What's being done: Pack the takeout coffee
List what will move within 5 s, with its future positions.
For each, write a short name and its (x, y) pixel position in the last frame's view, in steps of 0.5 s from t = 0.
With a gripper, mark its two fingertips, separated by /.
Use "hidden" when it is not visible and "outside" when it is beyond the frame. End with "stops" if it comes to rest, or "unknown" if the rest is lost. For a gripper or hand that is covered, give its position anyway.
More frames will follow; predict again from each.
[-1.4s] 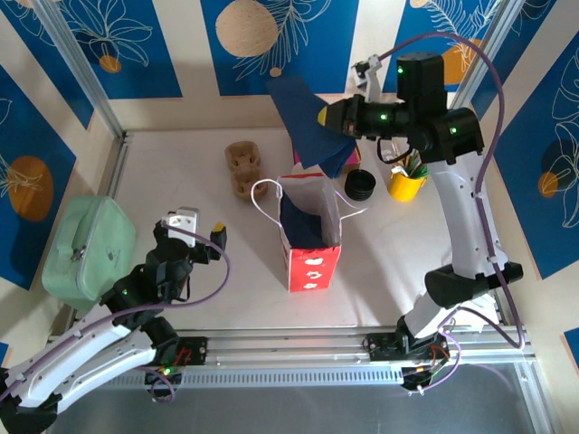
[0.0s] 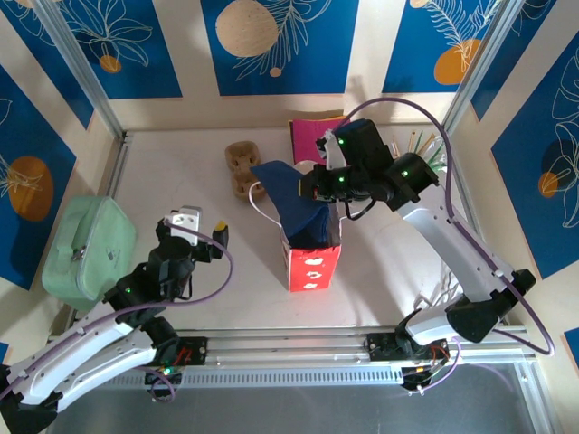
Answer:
dark blue napkin: (294, 199) (297, 205) (301, 212) (302, 215) (304, 219) stops
robot's left gripper: (181, 217)/(219, 222) (182, 217)/(220, 222) (182, 217)/(220, 222) (182, 217)/(220, 222) (182, 217)/(220, 223) (181, 218)/(219, 224) (180, 216)/(218, 222) (157, 206)/(196, 205) (149, 204)/(185, 199) (151, 219)/(184, 215) (159, 209)/(191, 206)
robot's right gripper: (302, 190)/(302, 190) (307, 205)/(307, 205) (311, 217)/(311, 217) (312, 219)/(314, 219) (303, 209)/(316, 208) (302, 194)/(317, 193) (301, 171)/(315, 171) (368, 154)/(392, 158) (401, 195)/(434, 209) (384, 212)/(415, 219) (370, 201)/(400, 202)

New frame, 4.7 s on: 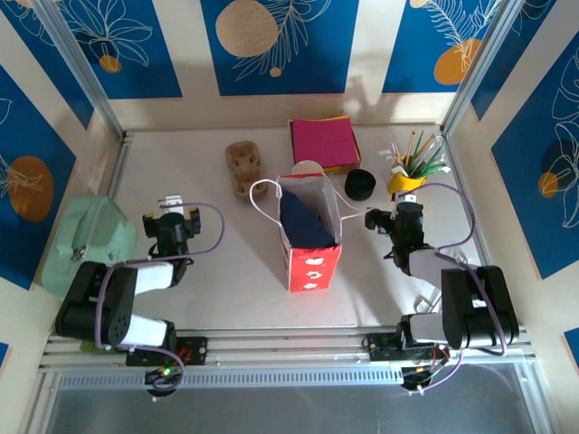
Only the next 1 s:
robot's left gripper: (153, 215)/(186, 210) (166, 209)/(198, 208) (167, 207)/(198, 206)
robot's right gripper: (376, 211)/(407, 215) (368, 204)/(398, 204) (368, 204)/(397, 204)

